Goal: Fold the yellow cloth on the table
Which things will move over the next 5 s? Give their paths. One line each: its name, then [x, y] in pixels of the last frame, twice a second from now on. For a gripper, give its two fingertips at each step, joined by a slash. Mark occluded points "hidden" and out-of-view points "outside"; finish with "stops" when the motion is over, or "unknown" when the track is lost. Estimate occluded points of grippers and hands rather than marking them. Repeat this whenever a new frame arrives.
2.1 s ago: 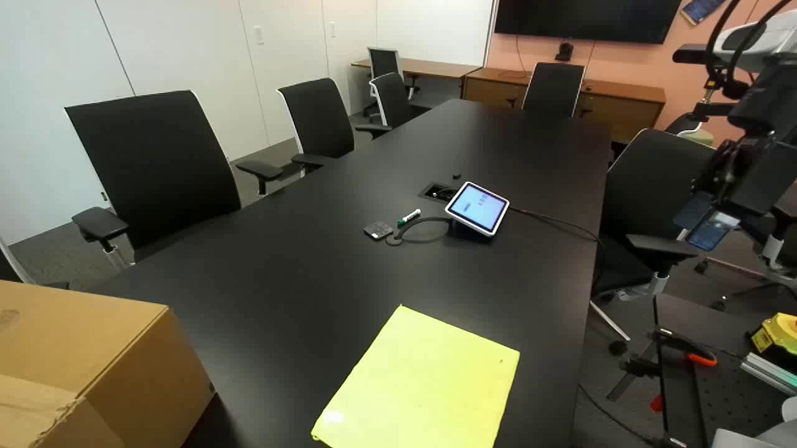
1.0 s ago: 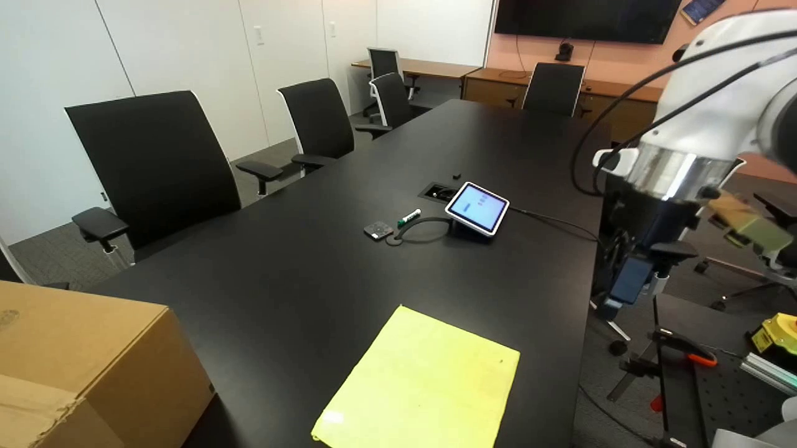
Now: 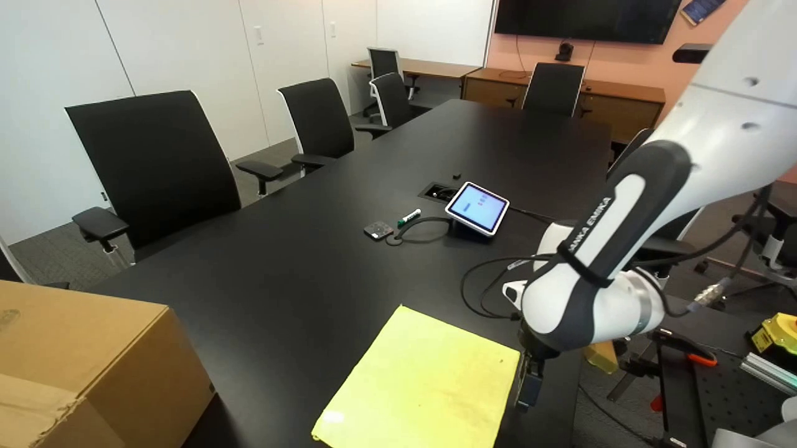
gripper: [524, 375]/[521, 408] [503, 369]/[496, 398] [493, 350]/[486, 377] [491, 331]/[484, 358] [501, 325]/[495, 351] [502, 330]/[497, 356] [501, 338]/[499, 365] [495, 326]/[493, 353] [495, 326]/[495, 354] [495, 334]/[496, 356] [488, 340]/[488, 344]

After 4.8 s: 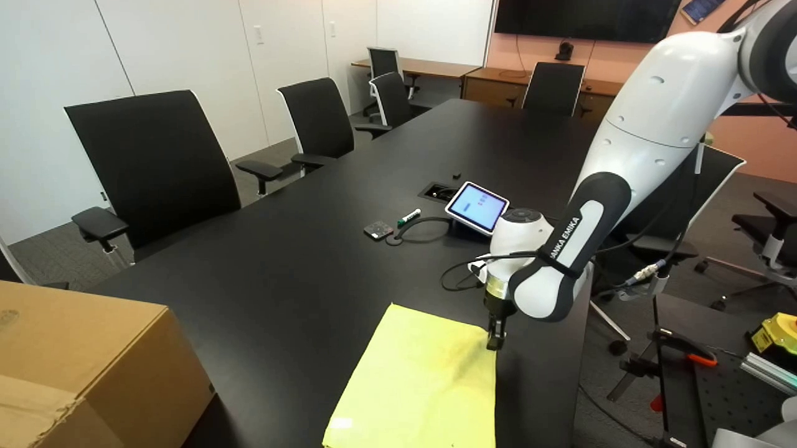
yellow cloth: [418, 387] [417, 386] [408, 386] [405, 387] stops
gripper: [492, 337]/[491, 348] [478, 335]/[478, 336] [444, 320]/[443, 321] [403, 318]/[402, 320] [392, 301]/[382, 315] [400, 305]/[380, 329] [446, 353]/[428, 385] [489, 384]/[473, 419] [484, 405]/[466, 442] [478, 402]/[459, 438] [471, 403]/[448, 436]

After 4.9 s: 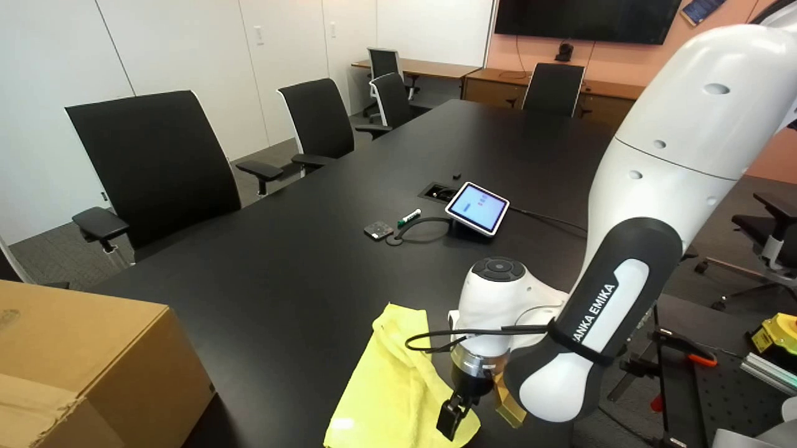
yellow cloth: [400, 389] [400, 389] [398, 389] [396, 389] [390, 389] [376, 390] [367, 391] stops
gripper: [471, 402]/[449, 435] [475, 411]/[450, 442] [465, 418]/[449, 437] [449, 418]/[447, 420] [425, 418]/[423, 419] [369, 428]/[368, 429] [338, 419]/[337, 421] [316, 386]/[296, 412] [358, 358]/[325, 396] [421, 353]/[387, 386] [482, 344]/[455, 378]

